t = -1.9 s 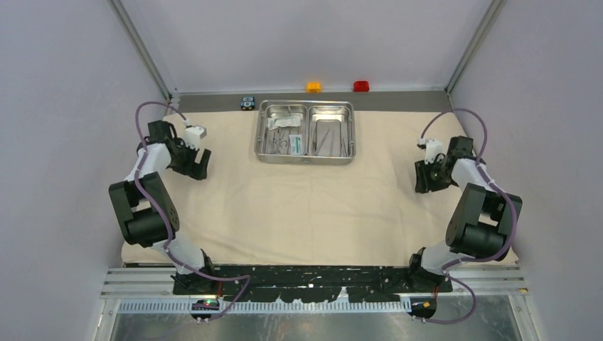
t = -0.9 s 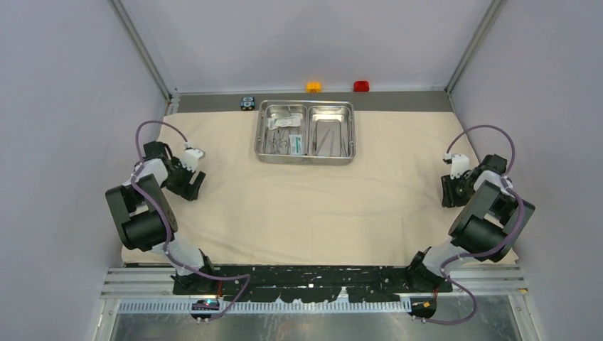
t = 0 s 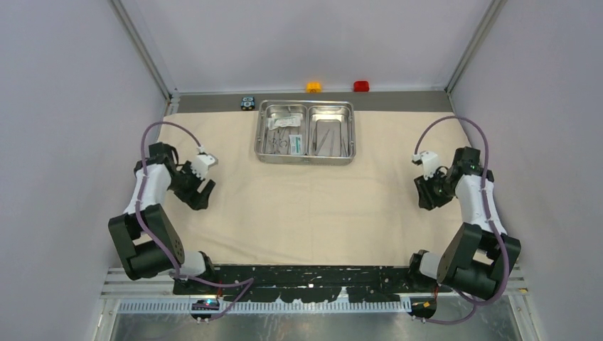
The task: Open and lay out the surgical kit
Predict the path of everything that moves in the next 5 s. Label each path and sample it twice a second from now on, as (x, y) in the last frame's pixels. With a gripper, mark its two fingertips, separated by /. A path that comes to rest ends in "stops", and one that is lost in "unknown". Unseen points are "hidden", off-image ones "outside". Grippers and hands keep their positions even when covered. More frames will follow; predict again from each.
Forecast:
robot's left gripper: (192, 194)/(206, 206) (188, 221)/(201, 235) (180, 223)/(190, 239) (172, 227)/(182, 245) (176, 219)/(185, 240) (186, 154)/(207, 166) (217, 133)/(238, 137) (215, 132)/(235, 135) (215, 132)/(236, 134) (217, 127)/(235, 127) (217, 121)/(235, 118)
robot's right gripper: (421, 205)/(429, 201) (421, 237)/(428, 232) (428, 245)/(434, 239) (436, 249)/(440, 243) (444, 249)/(446, 246) (413, 153)/(423, 150) (381, 131)/(390, 129) (386, 125)/(393, 124) (391, 122)/(397, 120) (393, 120)/(400, 118) (392, 117)/(401, 115)

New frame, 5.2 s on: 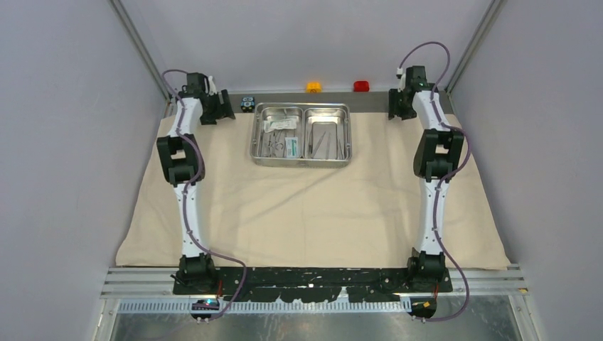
robot's left gripper: (218, 123)/(236, 117) (222, 135)/(242, 133) (228, 141)/(245, 142) (236, 137)/(238, 137) (241, 133)/(241, 133) (243, 129)/(244, 129) (244, 127)/(244, 127) (232, 132)/(248, 131) (227, 139)/(246, 140) (231, 139)/(232, 139) (231, 138)/(231, 138)
robot's right gripper: (388, 118)/(399, 118) (375, 123)/(391, 122) (373, 137)/(386, 135) (379, 134)/(380, 134) (380, 131)/(380, 131) (382, 129)/(382, 129) (383, 128)/(385, 128) stops

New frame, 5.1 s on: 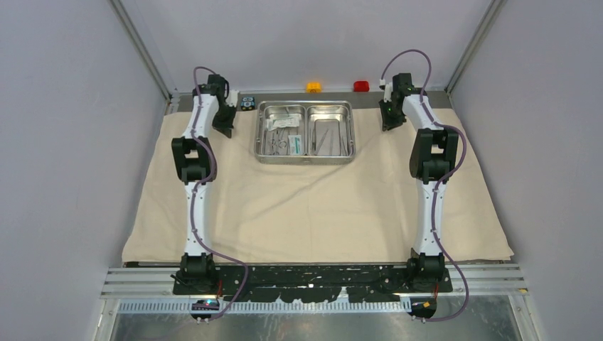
robot's left gripper: (231, 137)/(231, 137) (230, 136)/(230, 136) (229, 136)/(230, 136) (228, 136)/(229, 136) (228, 135)/(229, 136) (228, 135)/(229, 135) (220, 134)/(226, 135) (200, 134)/(208, 136) (183, 147)/(202, 149) (192, 174)/(213, 180) (186, 196)/(206, 207)
robot's right gripper: (384, 130)/(388, 130) (386, 131)/(388, 131) (387, 131)/(387, 131) (386, 130)/(386, 130) (386, 130)/(386, 130) (386, 130)/(386, 130) (387, 130)/(397, 129) (412, 132)/(422, 132) (431, 159)/(441, 159) (399, 189)/(407, 185) (409, 207)/(416, 201)

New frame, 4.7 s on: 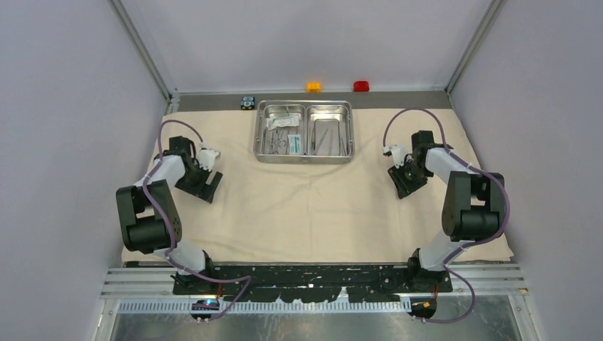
robot's left gripper: (191, 192)/(211, 201) (182, 202)/(202, 214) (179, 207)/(198, 221) (184, 190)/(204, 202) (194, 171)/(215, 178) stops
robot's right gripper: (400, 196)/(408, 191) (415, 214)/(421, 208) (423, 226)/(429, 219) (406, 194)/(415, 188) (366, 176)/(374, 171) (374, 184)/(380, 179) (381, 193)/(385, 189) (389, 204)/(392, 201) (397, 222)/(404, 213) (362, 177)/(375, 168) (362, 179)/(372, 171)

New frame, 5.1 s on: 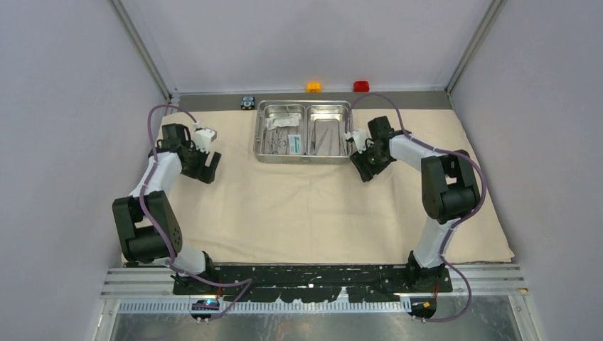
robot's left gripper: (193, 171)/(214, 179) (191, 170)/(212, 179) (190, 171)/(210, 181) (220, 172)/(235, 187) (287, 193)/(289, 214) (297, 210)/(294, 229) (300, 220)/(295, 240) (290, 215)/(288, 236) (243, 150)/(259, 164) (210, 139)/(229, 141) (191, 143)/(206, 144)
robot's right gripper: (364, 181)/(373, 173) (375, 195)/(382, 187) (387, 210)/(393, 202) (389, 197)/(399, 189) (384, 179)/(395, 174) (401, 190)/(411, 184) (418, 202)/(428, 196) (424, 194)/(437, 189) (396, 150)/(410, 146) (392, 142)/(405, 140) (394, 147)/(408, 146)

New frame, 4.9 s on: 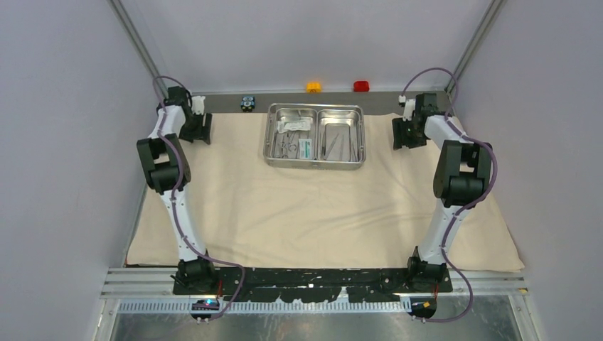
robot's left gripper: (193, 142)/(209, 143) (186, 143)/(204, 144) (188, 142)/(202, 144) (188, 142)/(199, 144) (179, 143)/(192, 144) (170, 150)/(191, 152) (174, 153)/(196, 152) (176, 155)/(198, 155) (174, 151)/(197, 153) (174, 144)/(198, 149) (179, 134)/(203, 140)
robot's right gripper: (394, 148)/(408, 147) (388, 145)/(401, 144) (386, 145)/(399, 144) (389, 142)/(404, 141) (408, 138)/(425, 139) (431, 160)/(450, 159) (400, 225)/(407, 215) (399, 237)/(401, 227) (404, 236)/(402, 228) (408, 239)/(404, 233) (387, 234)/(383, 228)

